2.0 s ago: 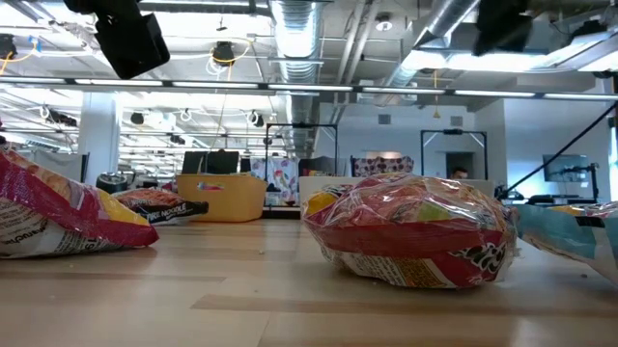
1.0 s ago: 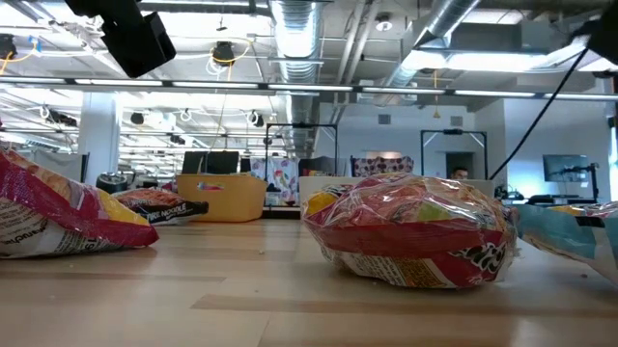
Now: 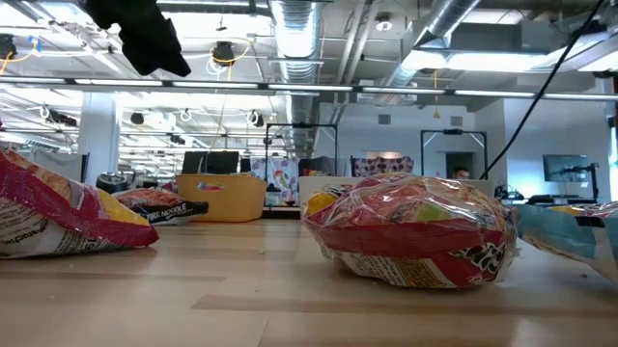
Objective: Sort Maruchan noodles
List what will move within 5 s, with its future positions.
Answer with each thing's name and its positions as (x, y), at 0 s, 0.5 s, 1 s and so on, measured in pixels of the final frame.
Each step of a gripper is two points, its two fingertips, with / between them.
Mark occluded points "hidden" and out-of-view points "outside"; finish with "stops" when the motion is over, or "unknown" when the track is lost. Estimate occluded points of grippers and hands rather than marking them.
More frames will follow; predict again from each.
blue and yellow noodle packet: hidden hidden hidden (550, 92) (401, 94) (349, 112) (326, 103) (332, 107) (336, 110) (347, 110) (350, 107)
robot's left gripper: (189, 70)/(178, 49) (196, 79)/(191, 59) (212, 96)/(217, 72) (249, 77)/(259, 50) (252, 80)/(264, 55) (260, 71)/(271, 46) (278, 78)/(289, 52) (292, 73)/(301, 47) (305, 78)/(314, 52) (301, 86)/(310, 59) (299, 71)/(304, 39)
robot's right gripper: outside outside outside (560, 75)/(560, 75) (408, 82)/(408, 82) (359, 100)/(359, 100) (338, 95)/(338, 95) (342, 97)/(342, 97) (347, 102)/(347, 102) (354, 103)/(354, 103) (365, 101)/(365, 101)

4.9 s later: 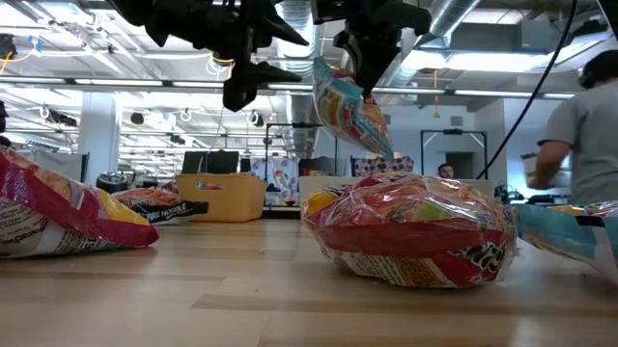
blue and yellow noodle packet: (351, 108) (350, 102) (347, 98) (343, 95) (339, 92) (336, 88) (335, 84) (331, 92) (326, 108) (312, 129) (261, 170)
robot's left gripper: (301, 76)/(307, 45) (297, 64)/(304, 33) (306, 88)/(315, 57) (311, 78)/(318, 46) (308, 78)/(315, 45) (306, 75)/(313, 42) (302, 62)/(307, 33) (304, 60)/(304, 60) (294, 83)/(294, 83) (282, 104)/(282, 104) (250, 139)/(250, 139)
robot's right gripper: (362, 102)/(362, 102) (365, 96)/(365, 96) (357, 94)/(357, 94) (363, 92)/(363, 92) (348, 88)/(348, 88) (346, 87)/(346, 87) (343, 80)/(343, 79) (339, 76)/(339, 76) (342, 76)/(337, 72) (350, 79)/(340, 72) (381, 83)/(371, 78)

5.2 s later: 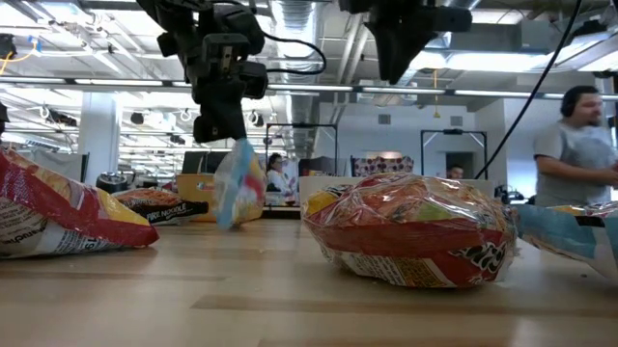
blue and yellow noodle packet: (240, 186) (271, 207) (271, 207) (271, 207) (271, 207) (270, 208) (269, 208) (262, 209) (255, 209) (260, 182) (253, 133)
robot's left gripper: (244, 139)/(244, 139) (231, 152)/(231, 152) (250, 150)/(256, 144) (274, 136)/(283, 127) (287, 109)/(297, 99) (300, 138)/(311, 129) (291, 185)/(304, 180) (270, 233)/(283, 234) (271, 242)/(271, 242) (275, 176)/(275, 176) (255, 97)/(255, 97)
robot's right gripper: (395, 86)/(386, 81) (394, 93)/(389, 88) (392, 93)/(390, 88) (403, 78)/(402, 76) (413, 49)/(413, 50) (414, 51)/(416, 52) stops

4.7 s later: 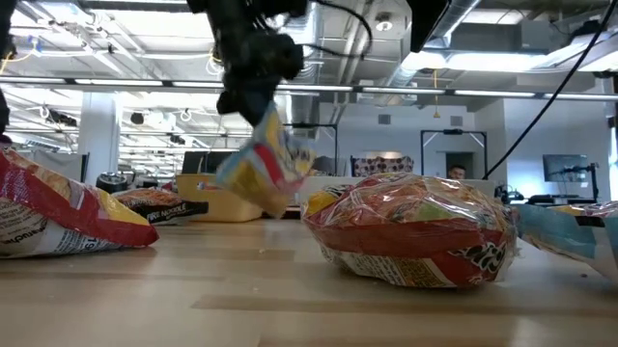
blue and yellow noodle packet: (266, 164) (244, 113) (237, 134) (230, 158) (225, 178) (226, 184) (228, 188) (228, 188) (227, 188) stops
robot's left gripper: (271, 139)/(271, 139) (249, 91)/(249, 91) (242, 111)/(242, 111) (238, 148)/(238, 148) (222, 170)/(222, 170) (220, 171)/(224, 169) (247, 144)/(250, 138) (240, 145)/(241, 139) (226, 176)/(228, 174) stops

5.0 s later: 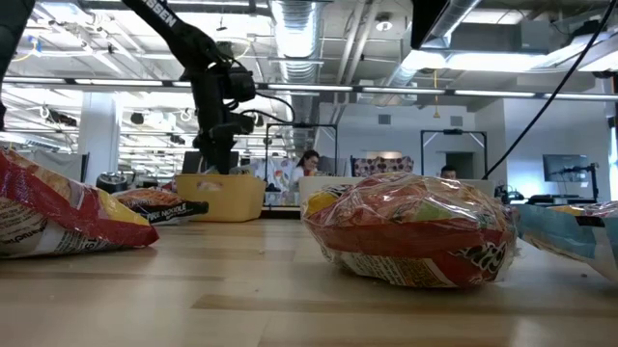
red noodle packet: (409, 230) (409, 230) (409, 230) (409, 230) (409, 230) (409, 230) (409, 230) (409, 230) (406, 229) (400, 228) (394, 226)
robot's left gripper: (222, 177)/(225, 177) (217, 178)/(220, 178) (221, 149)/(224, 147) (224, 108)/(225, 102) (224, 90)/(223, 82) (223, 88)/(222, 79) (224, 88)/(223, 80) (224, 91)/(224, 84) stops
robot's right gripper: (414, 50)/(416, 51) (414, 50)/(415, 51) (416, 50)/(418, 51) (447, 43)/(443, 50) (541, 78)/(533, 86) (588, 26)/(565, 54) (504, 4)/(481, 39) (416, 15)/(391, 48) (417, 83)/(383, 107) (443, 124)/(389, 145) (442, 166)/(385, 182)

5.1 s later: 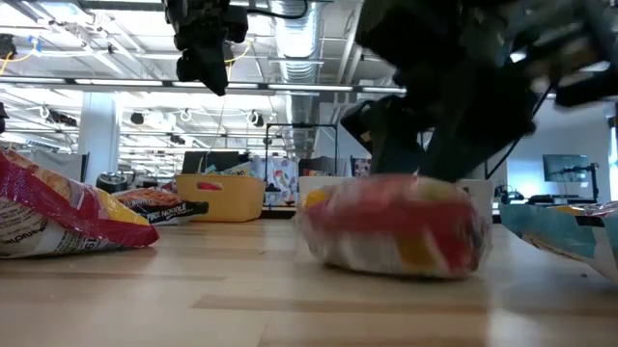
red noodle packet: (393, 226) (376, 195) (360, 165) (343, 134) (334, 127) (333, 145) (335, 169) (335, 183) (335, 188) stops
robot's right gripper: (422, 189)/(373, 197) (396, 232)/(374, 234) (384, 205)/(384, 205) (349, 120)/(349, 120) (335, 107)/(335, 107) (338, 146)/(338, 146) (339, 167)/(339, 166) (339, 167)/(341, 159) (341, 171)/(344, 164) (332, 146)/(336, 146) (333, 113)/(336, 118)

